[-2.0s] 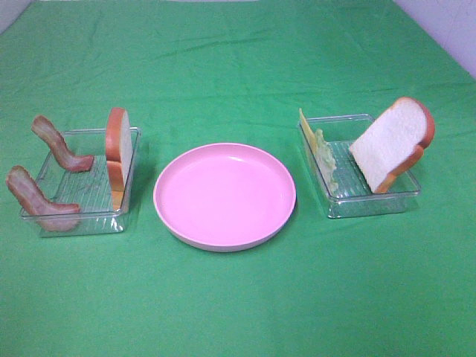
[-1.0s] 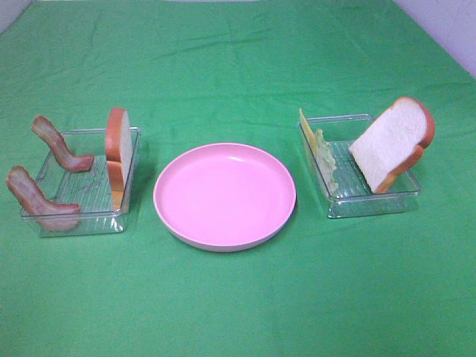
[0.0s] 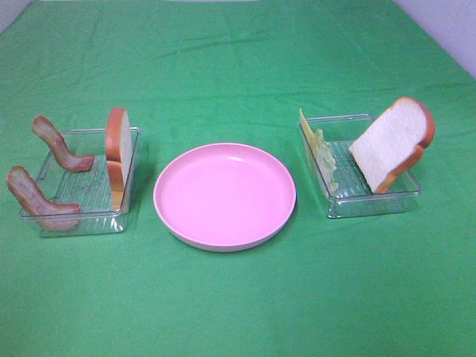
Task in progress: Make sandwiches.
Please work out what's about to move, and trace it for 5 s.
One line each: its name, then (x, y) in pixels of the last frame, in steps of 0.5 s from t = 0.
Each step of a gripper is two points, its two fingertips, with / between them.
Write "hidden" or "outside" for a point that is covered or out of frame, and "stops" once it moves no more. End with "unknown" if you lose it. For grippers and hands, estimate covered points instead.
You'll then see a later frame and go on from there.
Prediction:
white bread slice: (119, 157) (119, 157) (119, 157) (119, 157) (119, 157) (119, 157) (114, 157) (110, 153) (129, 101) (171, 109) (199, 144)
left gripper: outside outside outside (11, 91)/(29, 93) (44, 115)/(81, 114) (77, 138)/(133, 136) (86, 137)/(125, 138) (95, 131)/(113, 135) (108, 83)/(123, 81) (146, 102)/(159, 95) (175, 140)/(186, 130)

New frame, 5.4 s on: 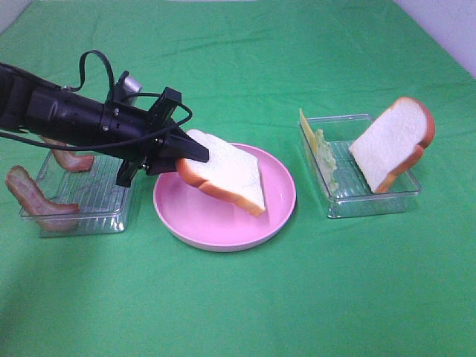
white bread slice: (222, 172) (229, 180) (234, 187) (229, 192) (223, 196) (219, 199) stops
left gripper: (198, 170)/(207, 158) (206, 178)/(216, 165) (208, 180)/(219, 168) (164, 153)/(192, 148) (121, 126)/(164, 128) (38, 83)/(97, 93) outside outside outside outside outside

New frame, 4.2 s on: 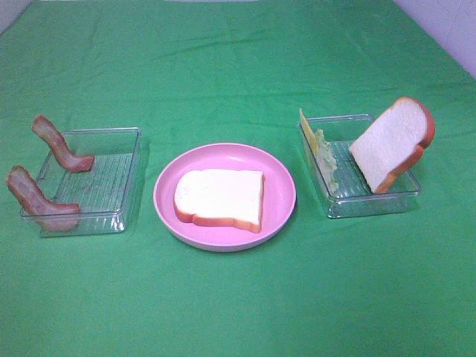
green lettuce leaf: (326, 161) (326, 161) (326, 161) (326, 161) (326, 161) (326, 161) (331, 160) (342, 158) (352, 128) (327, 85) (247, 83)
right gripper: outside outside outside (403, 78)/(435, 82) (340, 107)/(375, 108) (322, 140)/(359, 138) (321, 153)/(350, 150) (335, 150)/(348, 147) (348, 119)/(353, 116) (324, 72)/(329, 72) (246, 66)/(251, 68)

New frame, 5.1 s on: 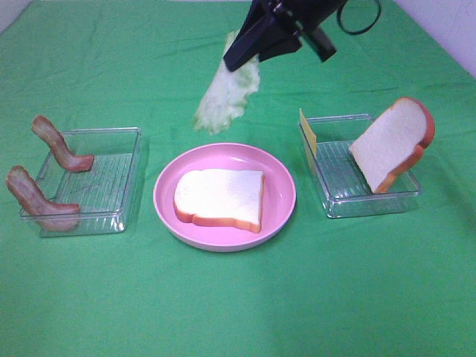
green lettuce leaf: (228, 86) (166, 155) (187, 175) (207, 186) (216, 188) (220, 188) stops
right gripper: (227, 67)/(232, 70) (166, 137)/(170, 140) (191, 159)/(195, 161) (209, 165)/(220, 166) (201, 144)/(230, 147) (196, 132)/(235, 136) outside (321, 6)/(381, 1) (455, 187)/(475, 190) outside outside

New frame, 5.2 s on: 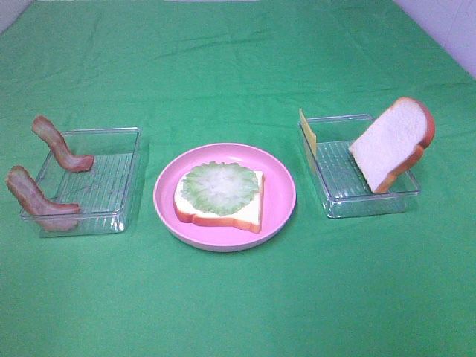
wide bacon strip: (39, 203) (39, 203) (39, 203) (39, 203) (39, 203) (39, 203) (39, 203) (40, 204) (38, 179) (88, 113) (186, 111)
left gripper: outside outside outside (0, 158)/(4, 158) (0, 174)/(15, 173) (0, 192)/(38, 191) (2, 192)/(35, 190) (13, 189)/(28, 190) (22, 163)/(30, 165) (63, 102)/(70, 98) (169, 100)/(175, 95)

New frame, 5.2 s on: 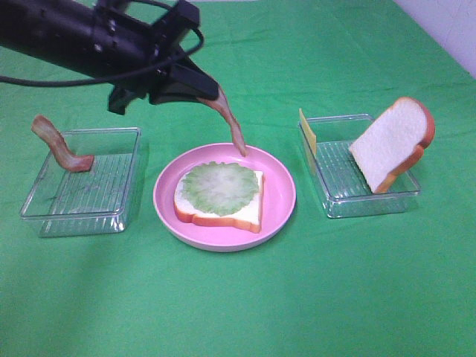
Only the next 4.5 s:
wide bacon strip: (225, 113) (257, 172) (237, 175) (226, 173) (224, 177) (221, 180) stops
left gripper: (213, 101)/(218, 95) (244, 164)/(249, 159) (216, 170)/(221, 165) (186, 163)/(195, 159) (115, 141)/(140, 138) (43, 118)/(86, 117) (2, 110)/(52, 110) (7, 124)/(51, 122) (13, 138)/(49, 134) (25, 142)/(42, 139)

